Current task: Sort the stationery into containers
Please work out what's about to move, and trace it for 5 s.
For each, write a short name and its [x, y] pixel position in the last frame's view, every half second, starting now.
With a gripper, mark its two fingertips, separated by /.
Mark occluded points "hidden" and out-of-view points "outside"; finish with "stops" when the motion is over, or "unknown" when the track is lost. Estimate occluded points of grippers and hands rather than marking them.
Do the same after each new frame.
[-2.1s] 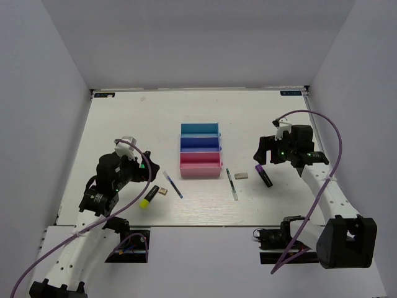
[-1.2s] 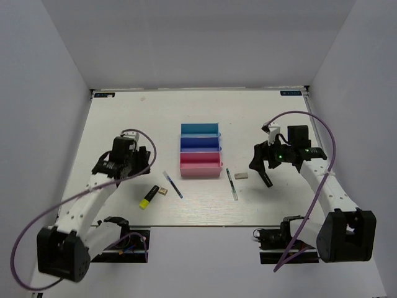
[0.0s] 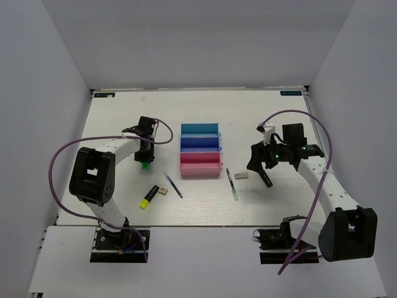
green highlighter: [146, 158] hidden hidden hidden [200, 135] stops
purple highlighter: [264, 176] [264, 176] [264, 176] [264, 176] [264, 176] [264, 176] [264, 176] [264, 175] [240, 126] [208, 126] [199, 127]
robot's left gripper: [143, 161]/[149, 161] [185, 127]/[189, 130] [196, 123]/[198, 128] [199, 122]/[201, 127] [197, 121]/[197, 122] [155, 143]/[170, 149] [137, 181]/[152, 185] [135, 184]/[151, 188] [135, 192]/[149, 196] [135, 195]/[149, 200] [135, 197]/[149, 202]
robot's right gripper: [248, 166]/[258, 160] [253, 163]/[253, 163] [253, 163]/[253, 163] [254, 163]/[256, 162] [256, 163]/[256, 162] [259, 172]/[271, 166] [259, 176]/[268, 170] [260, 174]/[264, 172] [235, 128]/[238, 122] [202, 126]/[202, 121] [195, 129]/[194, 123]

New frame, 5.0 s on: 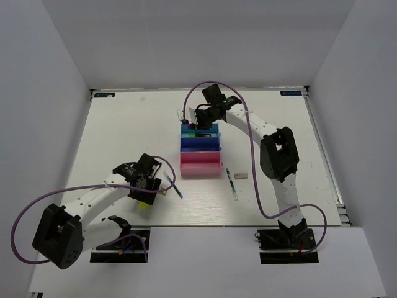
yellow highlighter: [149, 197] [149, 197] [149, 197] [149, 194] [149, 189] hidden hidden hidden hidden [205, 135] [205, 135]
robot's left gripper: [135, 197]/[149, 202] [136, 199]/[150, 204] [141, 200]/[150, 203] [145, 198]/[150, 200] [154, 169]/[160, 172] [192, 134]/[194, 140] [203, 117]/[205, 122] [198, 120]/[200, 125] [196, 120]/[201, 128] [185, 118]/[187, 120] [140, 176]/[155, 178]
robot's right gripper: [195, 129]/[194, 124] [196, 136]/[196, 124] [200, 134]/[203, 121] [218, 150]/[223, 137] [236, 157]/[237, 156] [247, 163]/[249, 162] [251, 163]/[253, 160] [251, 164]/[255, 160] [250, 165]/[257, 158] [242, 172]/[243, 171] [238, 182]/[245, 173]

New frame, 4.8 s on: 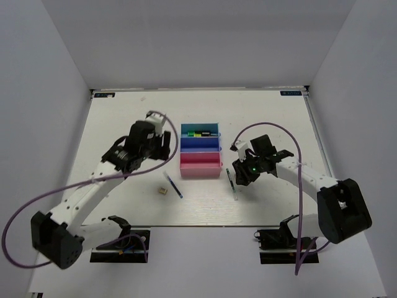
long grey eraser: hidden hidden hidden [222, 150] hidden hidden hidden [207, 147] stops
small tan eraser: [163, 191] [163, 191] [163, 191] [163, 191] [163, 191] [163, 191] [163, 191] [163, 191] [163, 191] [163, 191] [177, 158]
robot's left gripper: [154, 147]/[169, 150] [139, 181]/[154, 183] [138, 185]/[153, 187] [142, 193]/[156, 194] [146, 196]/[159, 196] [149, 196]/[162, 194] [150, 198]/[163, 192] [151, 198]/[163, 190] [156, 195]/[166, 187] [162, 192]/[165, 189] [171, 160]/[174, 158]
robot's right gripper: [237, 182]/[242, 177] [239, 183]/[244, 171] [239, 174]/[239, 174] [227, 155]/[227, 153] [203, 141]/[203, 138] [204, 140]/[204, 136] [204, 145]/[205, 136] [211, 152]/[213, 143] [221, 167]/[224, 158] [228, 167]/[232, 158] [237, 160]/[237, 160]

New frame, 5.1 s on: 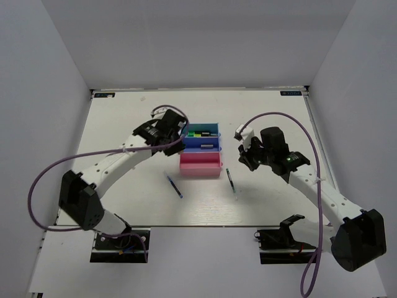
small tan eraser: [180, 151] [197, 143] hidden hidden hidden hidden hidden hidden hidden hidden hidden
green pen: [232, 184] [232, 184] [232, 184] [232, 184] [234, 183] [237, 179] [242, 175] [228, 158] [208, 159] [203, 162] [202, 165]
robot's left gripper: [178, 151]/[182, 149] [195, 142]/[198, 141] [193, 142]/[200, 139] [160, 164]/[170, 162] [149, 183]/[159, 180] [156, 185]/[166, 181] [162, 184]/[172, 180] [162, 180]/[170, 174] [163, 178]/[171, 171] [168, 175]/[169, 174] [162, 180]/[163, 179]
robot's right gripper: [239, 159]/[239, 159] [243, 164]/[247, 161] [239, 172]/[246, 168] [228, 181]/[235, 177] [229, 178]/[234, 175] [235, 174]/[235, 174] [240, 174]/[240, 174] [216, 153]/[216, 153] [199, 157]/[199, 157] [190, 161]/[190, 161] [192, 169]/[191, 155]

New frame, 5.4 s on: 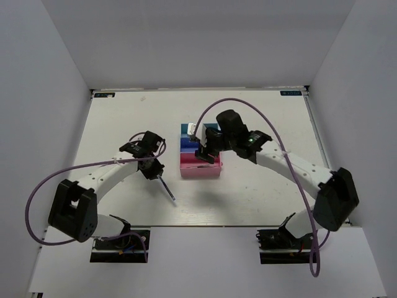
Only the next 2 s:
blue pen: [165, 186] [184, 165] [194, 152] [198, 152] [202, 165]
robot's left gripper: [158, 176]/[159, 175] [176, 153]/[177, 152] [185, 142]/[186, 141] [191, 145]/[192, 144] [188, 153]/[195, 145]
robot's right gripper: [195, 157]/[197, 142] [242, 160]/[242, 160] [256, 159]/[256, 159] [259, 158]/[259, 158] [257, 159]/[261, 157]

